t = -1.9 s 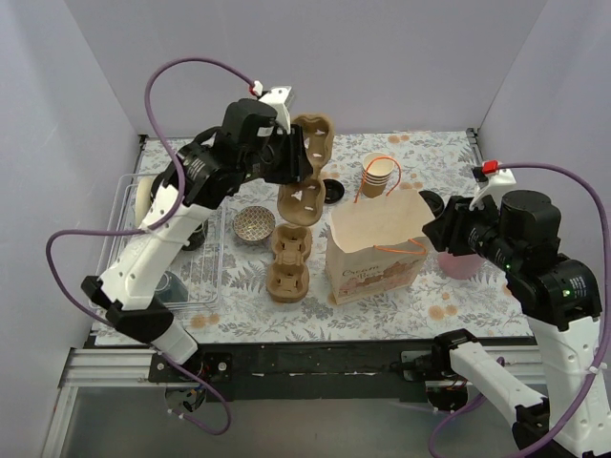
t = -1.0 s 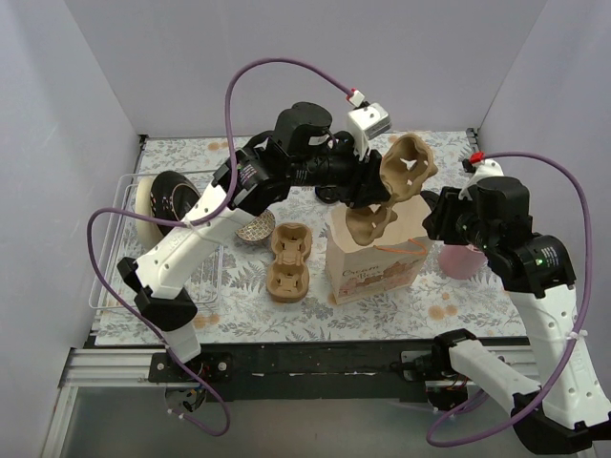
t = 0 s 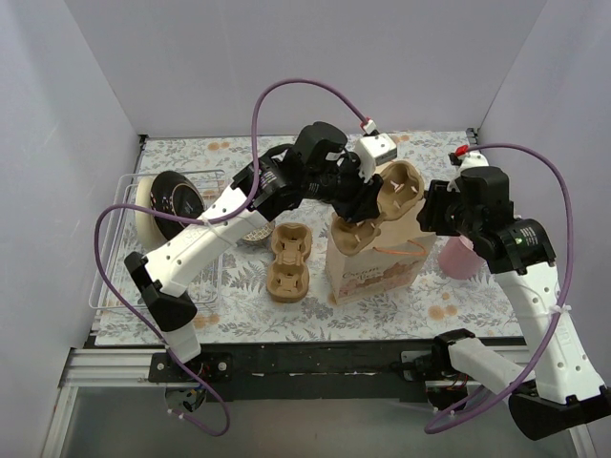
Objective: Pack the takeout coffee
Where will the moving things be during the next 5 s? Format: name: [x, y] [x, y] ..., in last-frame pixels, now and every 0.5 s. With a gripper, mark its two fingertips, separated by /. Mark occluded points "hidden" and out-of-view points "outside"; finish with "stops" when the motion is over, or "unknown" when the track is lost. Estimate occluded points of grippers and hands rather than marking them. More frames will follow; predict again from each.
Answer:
brown cardboard cup carrier: [379, 207] [381, 216] [378, 221] [375, 219] [371, 226] [368, 234] [367, 244] stops
robot's left gripper: [372, 204]/[379, 214] [375, 213]/[382, 223] [373, 216]/[380, 227] [373, 211]/[380, 222] [368, 221]/[375, 231] [361, 226]/[369, 236] [367, 240]/[371, 245] [368, 228]/[377, 239] [351, 207]/[381, 218] [297, 211]/[329, 209] [323, 232]/[338, 233]
robot's right gripper: [419, 215]/[435, 216] [423, 206]/[440, 207] [419, 223]/[422, 223] [420, 220]/[420, 220] [419, 217]/[419, 217] [417, 219]/[417, 219] [412, 221]/[412, 221] [411, 220]/[412, 220] [409, 226]/[416, 227] [407, 225]/[423, 226] [414, 217]/[415, 217]

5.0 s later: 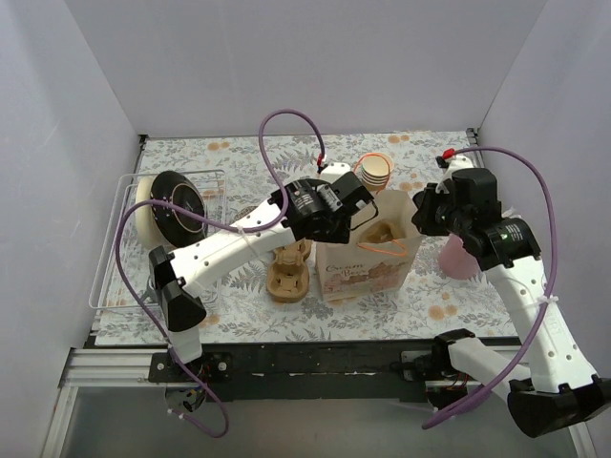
brown cardboard cup carrier: [366, 248] [364, 233] [369, 232] [380, 234] [385, 224] [376, 210] [367, 217] [368, 211] [364, 217] [362, 237] [361, 247]
paper bag with orange handles: [368, 245] [366, 232] [370, 226] [380, 223] [385, 214] [377, 202] [370, 207] [372, 203] [367, 206] [366, 220] [367, 233]
robot's left gripper: [323, 232]/[338, 233] [323, 217]/[325, 218] [334, 230]/[336, 231] [333, 231]/[335, 231] [340, 222]/[342, 222] [337, 209]/[339, 210] [329, 222]/[330, 222] [328, 219]/[330, 220] [333, 193]/[335, 194] [332, 205]/[334, 205] [349, 190]/[351, 191]
robot's right gripper: [414, 217]/[415, 217] [409, 206]/[409, 206] [408, 225]/[408, 225] [422, 200]/[422, 200] [427, 195]/[427, 195] [416, 206]/[416, 206] [401, 222]/[401, 222] [405, 188]/[405, 188] [406, 193]/[406, 193] [410, 201]/[410, 201] [419, 189]/[419, 189]

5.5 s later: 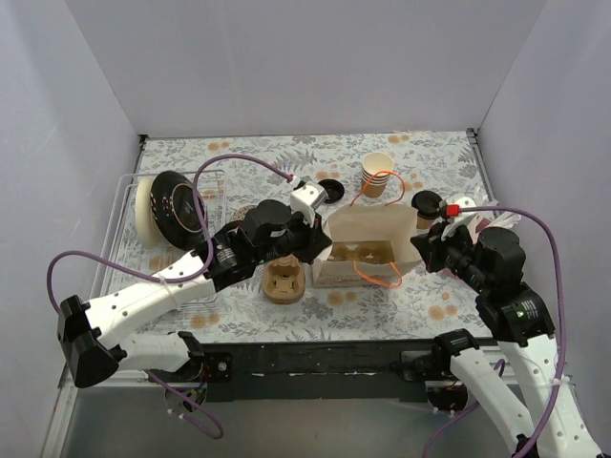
brown cardboard cup carrier: [361, 256] [364, 231] [360, 250] [363, 249] hidden hidden hidden hidden hidden hidden hidden
paper bag with orange handles: [368, 244] [372, 228] [366, 239] [370, 235] [365, 225] [365, 225] [365, 225] [365, 225] [365, 225] [365, 227] [367, 230]
robot's left gripper: [329, 239]/[331, 239] [336, 225]/[337, 226] [330, 230]/[332, 231] [327, 233]/[331, 235] [313, 209]/[342, 217] [316, 205]/[345, 203] [298, 214]/[324, 200] [294, 187]/[318, 185] [322, 183]/[337, 189] [323, 189]/[335, 196] [330, 201]/[332, 202]
robot's right gripper: [412, 235]/[412, 235] [410, 235]/[410, 235] [411, 235]/[412, 235] [434, 193]/[445, 193] [426, 173]/[446, 176] [420, 177]/[439, 176] [414, 181]/[432, 179] [413, 188]/[430, 186] [412, 189]/[434, 185] [415, 193]/[438, 189] [418, 189]/[442, 184]

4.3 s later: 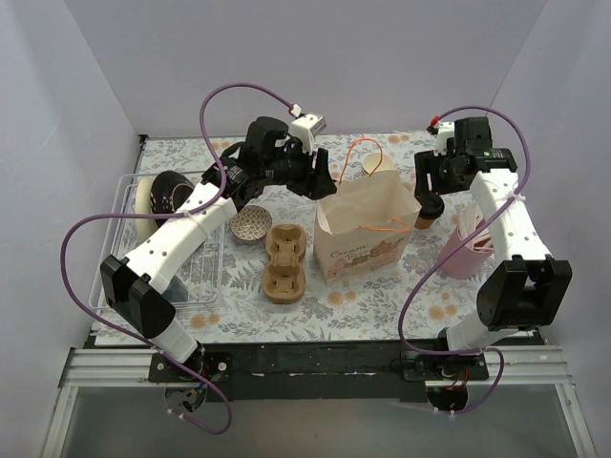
brown cardboard cup carrier: hidden hidden hidden [350, 239] [354, 249] [356, 259] [354, 265] stops
paper bag with orange handles: [365, 225] [366, 229] [365, 232] [353, 235] [353, 253] [353, 266] [354, 267] [356, 266] stops
robot's left gripper: [323, 183]/[337, 189] [324, 197]/[332, 202] [333, 204]/[334, 206] [320, 201]/[321, 203] [326, 220]/[327, 222] [327, 223]/[328, 225] stops

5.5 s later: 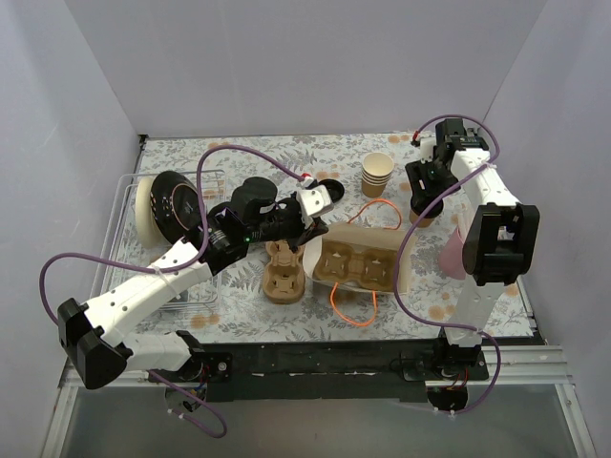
brown cardboard cup carrier: [355, 265] [356, 265] [356, 261] [356, 260] [357, 260] [358, 258] [360, 253] [360, 245] [361, 246] [359, 249] [359, 251]
paper bag with orange handles: [358, 260] [359, 258] [359, 254] [357, 253] [361, 252] [366, 249] [368, 248] [365, 241] [364, 242] [362, 248] [361, 252]
coffee cup with black lid: [425, 209] [431, 170] [421, 157] [397, 218] [396, 229] [393, 228] [381, 236] hidden hidden hidden hidden
robot's left gripper: [328, 228]/[329, 230] [330, 228]/[331, 229] [329, 229]/[330, 231] [327, 227]/[328, 228] [332, 218]/[334, 222] [339, 217]/[339, 219] [341, 212]/[341, 214] [339, 202]/[340, 204] [335, 211]/[336, 213] [333, 215]/[334, 217] [331, 217]/[332, 218]
robot's right gripper: [417, 203]/[438, 197] [425, 164]/[450, 159] [429, 150]/[457, 136] [408, 230]/[427, 201] [407, 248]/[426, 223] [399, 235]/[415, 210] [384, 248]/[394, 218] [382, 242]/[391, 211] [377, 246]/[381, 216] [370, 255]/[370, 226] [380, 265]/[379, 235]

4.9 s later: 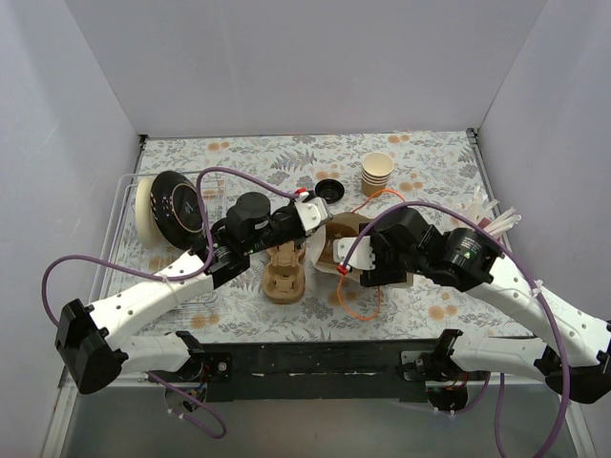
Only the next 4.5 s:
robot's left gripper: [332, 216]/[333, 218] [329, 224]/[330, 226] [329, 227]/[330, 229] [329, 233]/[330, 235] [329, 218]/[330, 220] [330, 218]/[331, 220] [333, 224]/[334, 226] [331, 229]/[332, 231] [334, 235]/[335, 237] [335, 235]/[336, 237]

